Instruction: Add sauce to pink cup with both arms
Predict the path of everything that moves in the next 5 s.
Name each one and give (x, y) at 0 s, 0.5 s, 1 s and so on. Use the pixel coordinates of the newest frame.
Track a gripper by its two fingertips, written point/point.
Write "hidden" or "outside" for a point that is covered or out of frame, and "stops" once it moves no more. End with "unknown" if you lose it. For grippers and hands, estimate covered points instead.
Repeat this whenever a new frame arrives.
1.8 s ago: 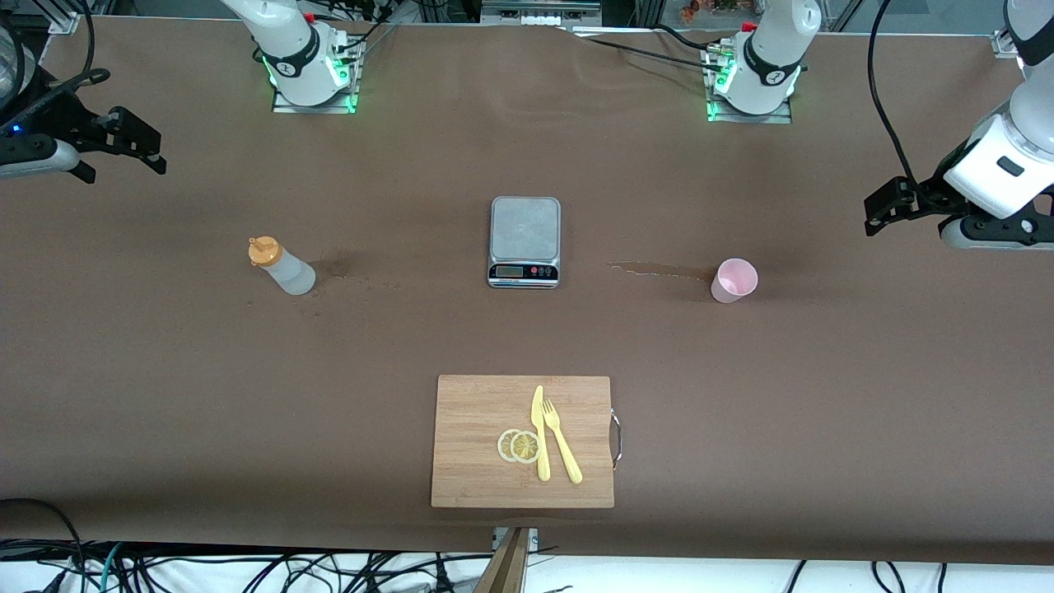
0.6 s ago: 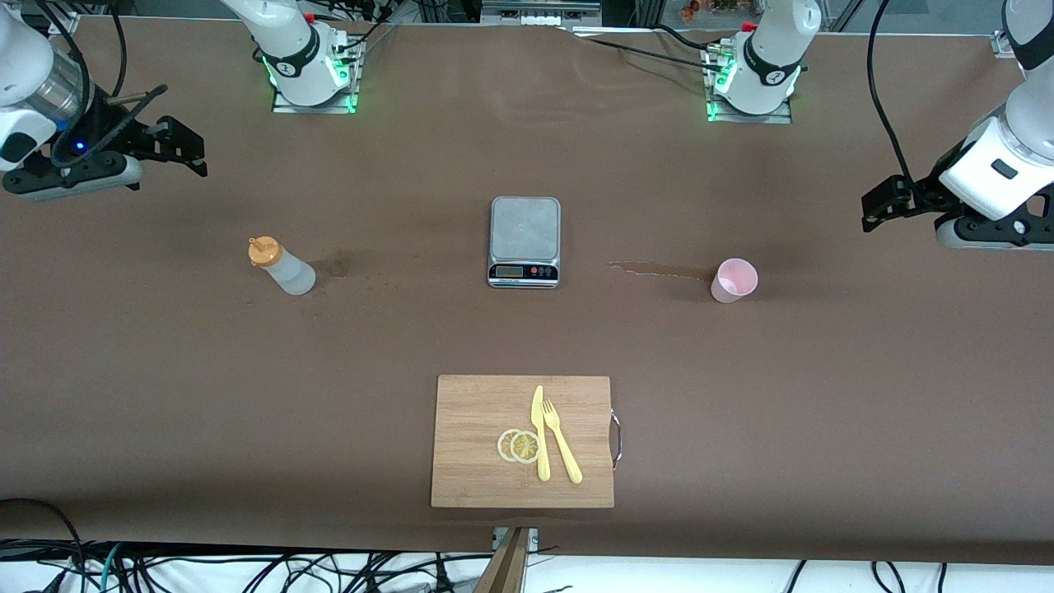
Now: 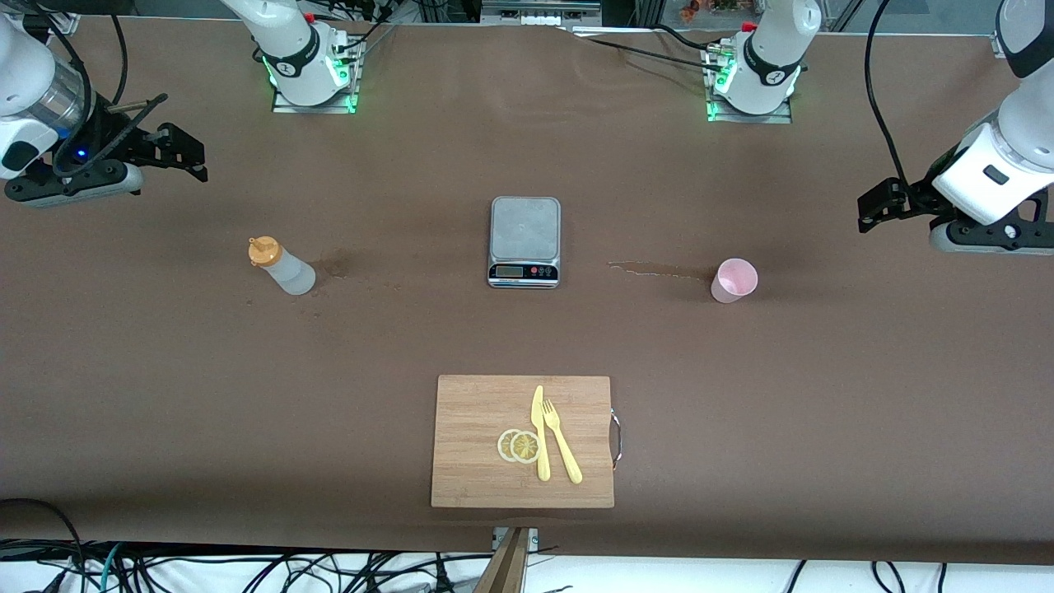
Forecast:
pink cup: (735, 280) (735, 280) (735, 280) (735, 280) (735, 280) (735, 280) (702, 269) (647, 251) (586, 231) (533, 218) (532, 222)
robot's left gripper: (863, 226)/(929, 229) (850, 260)/(913, 263) (813, 317)/(869, 321) (763, 315)/(812, 322) (760, 270)/(802, 284) (741, 275)/(781, 289) (747, 277)/(756, 280) (722, 275)/(723, 276) (589, 221)/(591, 221) (548, 215)/(550, 215) (542, 216)/(553, 217)

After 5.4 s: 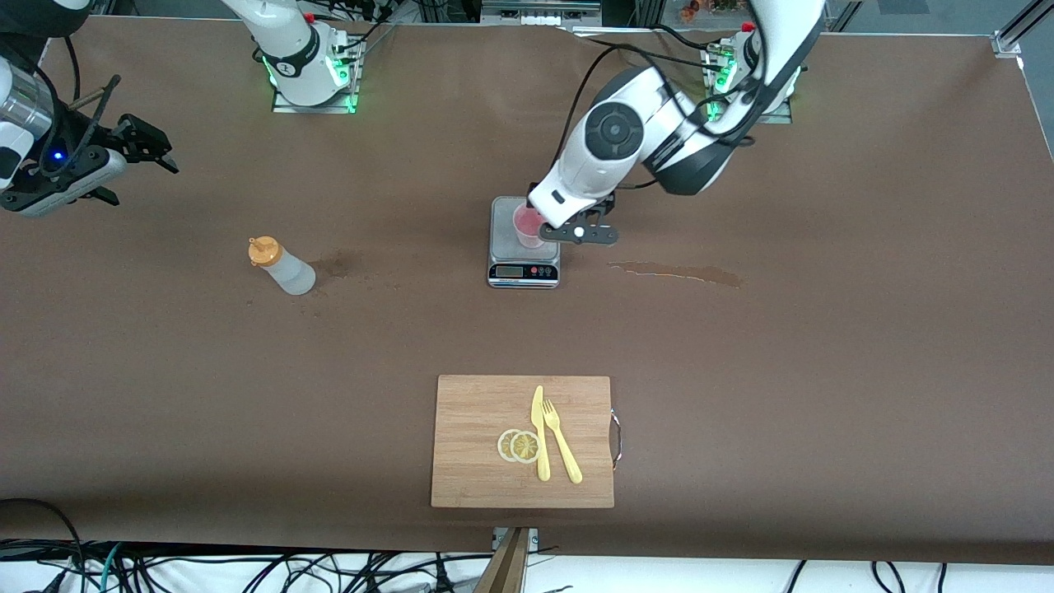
sauce bottle with orange cap: (283, 267) (283, 267) (283, 267) (283, 267) (283, 267) (283, 267) (284, 268) (285, 270) (282, 268) (275, 263) (288, 242)
robot's left gripper: (541, 208)/(580, 211) (616, 219)/(670, 218) (720, 225)/(782, 239) (851, 220)/(926, 236) (906, 221)/(977, 231) (882, 215)/(951, 227) (885, 211)/(954, 223) (884, 216)/(952, 228) (890, 218)/(957, 229) (889, 225)/(956, 236) (899, 228)/(967, 239)
robot's right gripper: (118, 199)/(172, 170) (130, 209)/(167, 166) (155, 222)/(176, 173) (192, 236)/(202, 187) (222, 249)/(225, 203) (252, 265)/(254, 222) (277, 279)/(277, 237) (289, 283)/(287, 246) (296, 284)/(295, 262) (283, 279)/(281, 260) (291, 256)/(291, 236)

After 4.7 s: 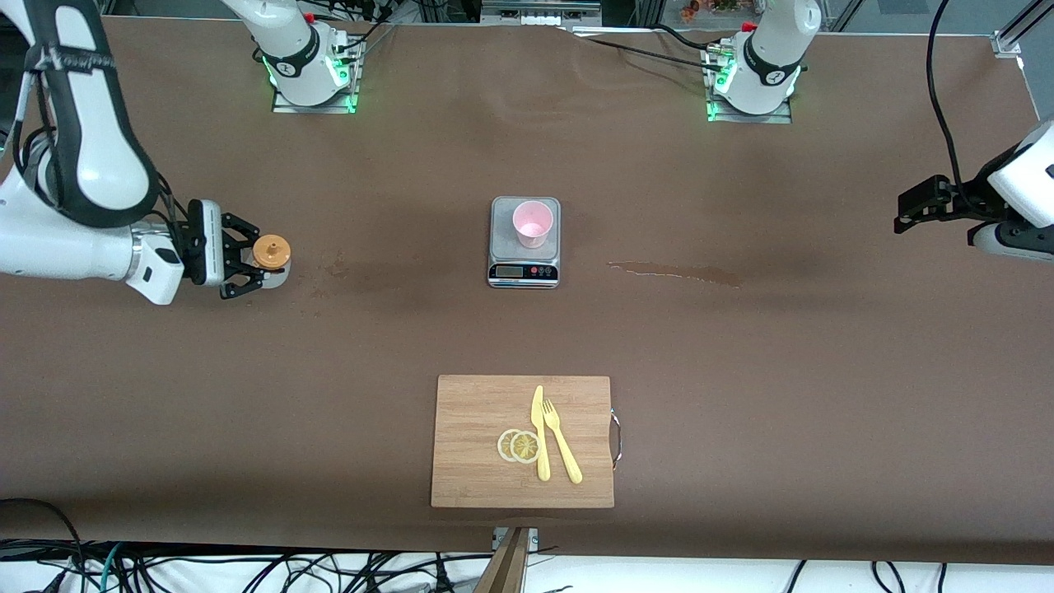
sauce bottle with orange cap: (272, 260) (303, 228) (354, 202) (378, 184) (393, 183) (416, 180) (428, 183) (436, 189) (444, 194) stops
robot's left gripper: (899, 227)/(967, 237) (898, 233)/(965, 243) (913, 235)/(980, 243) (915, 235)/(982, 243) (916, 235)/(984, 243) (931, 235)/(999, 242) (934, 235)/(1002, 241) stops
robot's right gripper: (281, 270)/(280, 250) (309, 243)/(309, 223) (355, 212)/(357, 193) (382, 193)/(385, 175) (397, 198)/(401, 181) (422, 193)/(426, 176) (435, 199)/(439, 182) (436, 208)/(441, 191) stops

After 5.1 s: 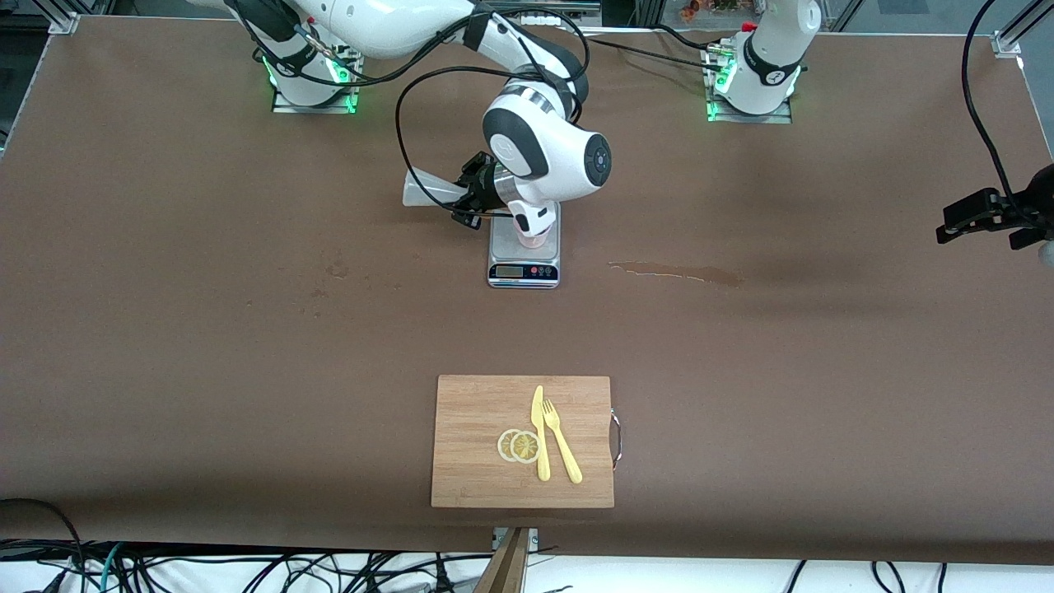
sauce bottle with orange cap: (450, 193) (454, 190) (455, 189) (446, 197) (422, 212) (375, 225) (315, 231) (299, 242) (284, 254) (305, 262) (305, 262)
robot's right gripper: (445, 207)/(449, 190) (449, 204)/(453, 187) (450, 203)/(453, 186) (449, 210)/(454, 193) (427, 217)/(435, 199) (372, 222)/(378, 202) (320, 232)/(322, 210) (298, 243)/(296, 223) (295, 259)/(291, 241) (314, 266)/(311, 249) (313, 275)/(306, 245)

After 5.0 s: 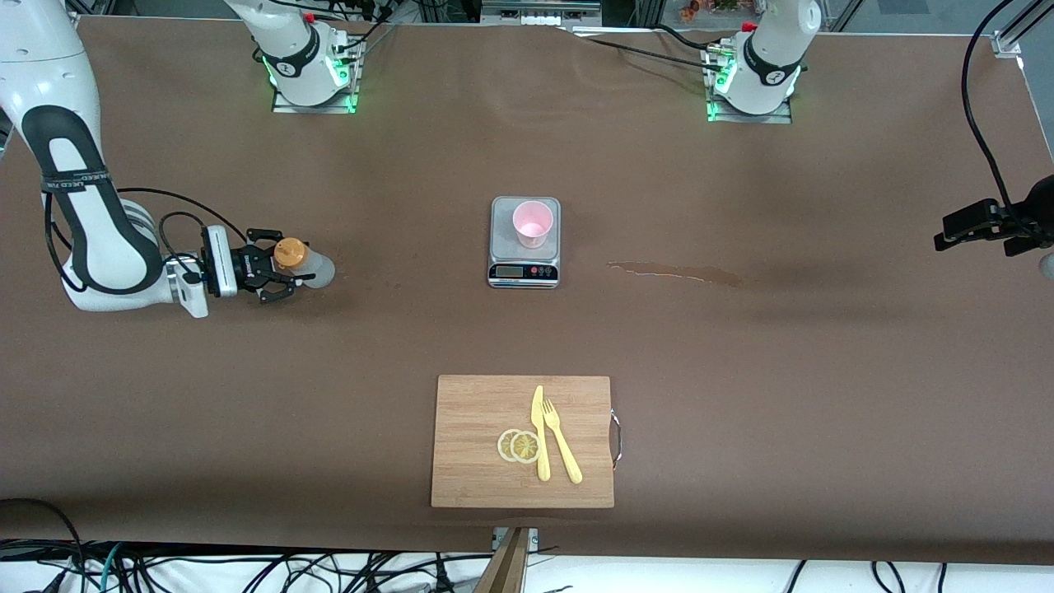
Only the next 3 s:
robot's right gripper: (314, 274)/(308, 246) (294, 290)/(287, 247) (250, 281)/(242, 238) (189, 275)/(188, 225) (151, 245)/(172, 193) (134, 201)/(186, 167) (118, 177)/(181, 162)

